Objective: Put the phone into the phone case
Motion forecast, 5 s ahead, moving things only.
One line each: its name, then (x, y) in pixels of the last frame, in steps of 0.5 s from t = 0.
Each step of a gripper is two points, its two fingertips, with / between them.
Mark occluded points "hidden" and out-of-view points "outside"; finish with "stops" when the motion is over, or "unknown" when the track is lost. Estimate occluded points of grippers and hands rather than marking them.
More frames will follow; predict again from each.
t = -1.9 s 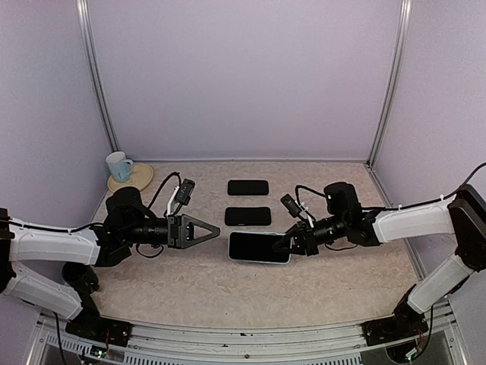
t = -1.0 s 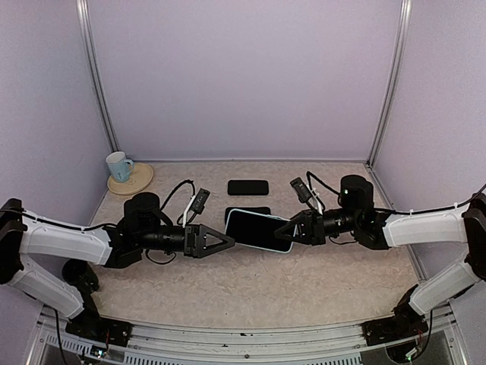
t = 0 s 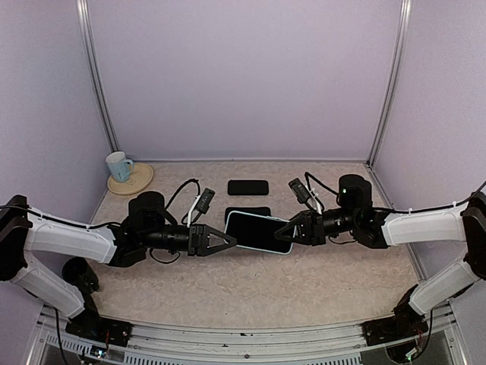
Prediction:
black phone: (260, 232) (260, 229) (266, 229) (266, 231) (267, 232) (266, 233) (264, 233) (266, 233) (267, 228) (268, 224) (268, 224)
light blue phone case: (260, 232) (260, 229) (266, 229) (266, 231) (267, 232) (266, 233) (264, 233) (266, 233) (267, 228) (268, 224) (268, 224)
robot's left gripper: (235, 242)/(236, 242) (231, 237)/(232, 238) (219, 224)/(217, 227) (228, 228)/(233, 230) (234, 231)/(239, 233) (235, 234)/(237, 234) (226, 233)/(226, 234) (222, 227)/(224, 229) (235, 235)/(242, 237) (242, 234)/(245, 234) (240, 229)/(241, 229)
robot's right gripper: (275, 234)/(275, 234) (276, 231)/(275, 230) (282, 231)/(281, 231) (282, 232)/(281, 232) (282, 234)/(281, 234) (282, 235)/(281, 235) (281, 235)/(280, 234) (281, 235)/(281, 235) (282, 231)/(282, 231) (283, 227)/(283, 227) (283, 228)/(283, 227)

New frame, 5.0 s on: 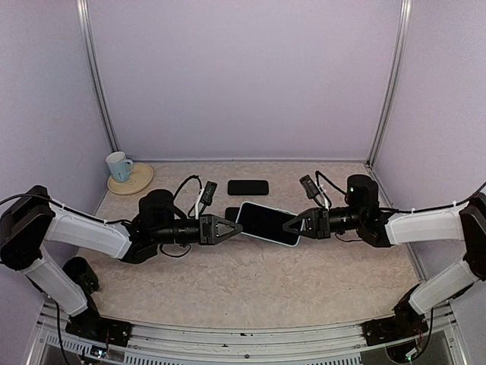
black phone: (268, 224) (266, 227) (266, 230) (264, 233) (265, 235) (260, 234) (252, 231) (249, 229) (250, 228) (250, 229) (249, 237)
light blue phone case: (268, 224) (266, 227) (266, 230) (264, 233) (265, 235) (260, 234) (252, 231) (249, 229) (250, 228) (250, 229) (249, 237)
robot's left gripper: (240, 228)/(241, 228) (233, 227)/(235, 228) (233, 210)/(239, 212) (242, 219)/(247, 221) (247, 223)/(248, 224) (243, 222)/(244, 222) (232, 226)/(233, 225) (229, 216)/(230, 217) (230, 216)/(231, 216) (231, 220)/(232, 220) (231, 227)/(232, 226)
robot's right gripper: (283, 227)/(283, 227) (282, 229)/(282, 229) (281, 233)/(281, 233) (280, 235)/(280, 235) (281, 237)/(280, 237) (279, 233)/(278, 231) (278, 234)/(279, 232) (278, 236)/(277, 236) (277, 235)/(277, 235) (275, 237)/(276, 237) (279, 235)/(284, 232)

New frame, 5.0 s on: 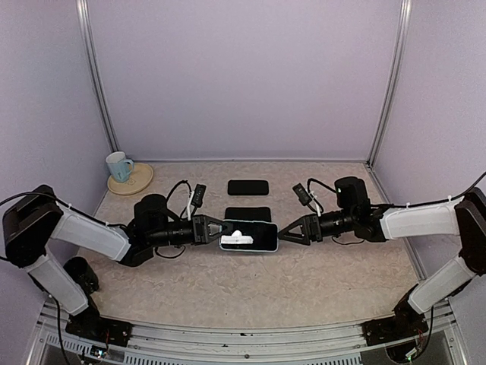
black phone: (249, 236) (250, 250) (251, 252) (249, 253) (248, 254) stops
light blue phone case: (249, 236) (250, 250) (251, 253) (249, 254) (248, 255) stops
robot's left gripper: (231, 227)/(232, 226) (234, 243)/(236, 242) (234, 244)/(236, 243) (232, 244)/(234, 242) (229, 246)/(233, 243) (227, 248)/(234, 243) (221, 246)/(234, 238) (211, 237)/(231, 228) (181, 208)/(206, 202) (141, 194)/(168, 189) (121, 193)/(148, 187)
robot's right gripper: (279, 235)/(284, 232) (280, 237)/(289, 234) (280, 238)/(289, 235) (280, 237)/(289, 234) (279, 238)/(289, 235) (279, 238)/(289, 235) (279, 239)/(289, 236) (279, 239)/(291, 236) (297, 221)/(319, 214) (333, 196)/(360, 189) (344, 193)/(373, 187)

